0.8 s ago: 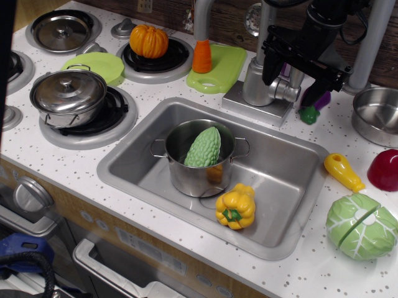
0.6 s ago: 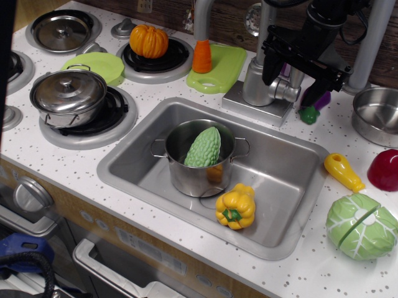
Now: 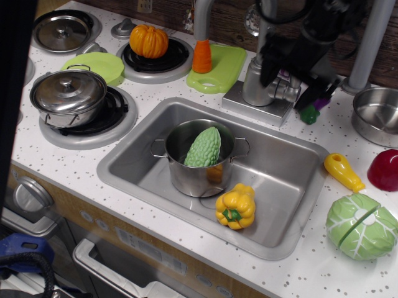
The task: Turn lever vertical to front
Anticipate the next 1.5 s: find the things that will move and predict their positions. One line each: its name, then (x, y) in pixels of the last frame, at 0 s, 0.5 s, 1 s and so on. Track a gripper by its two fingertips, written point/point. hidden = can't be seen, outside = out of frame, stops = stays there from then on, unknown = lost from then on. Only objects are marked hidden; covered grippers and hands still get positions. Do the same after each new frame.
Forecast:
black robot gripper: (263, 86)/(297, 110) (272, 64)/(310, 87) (287, 57)/(313, 72) (288, 62)/(308, 73)

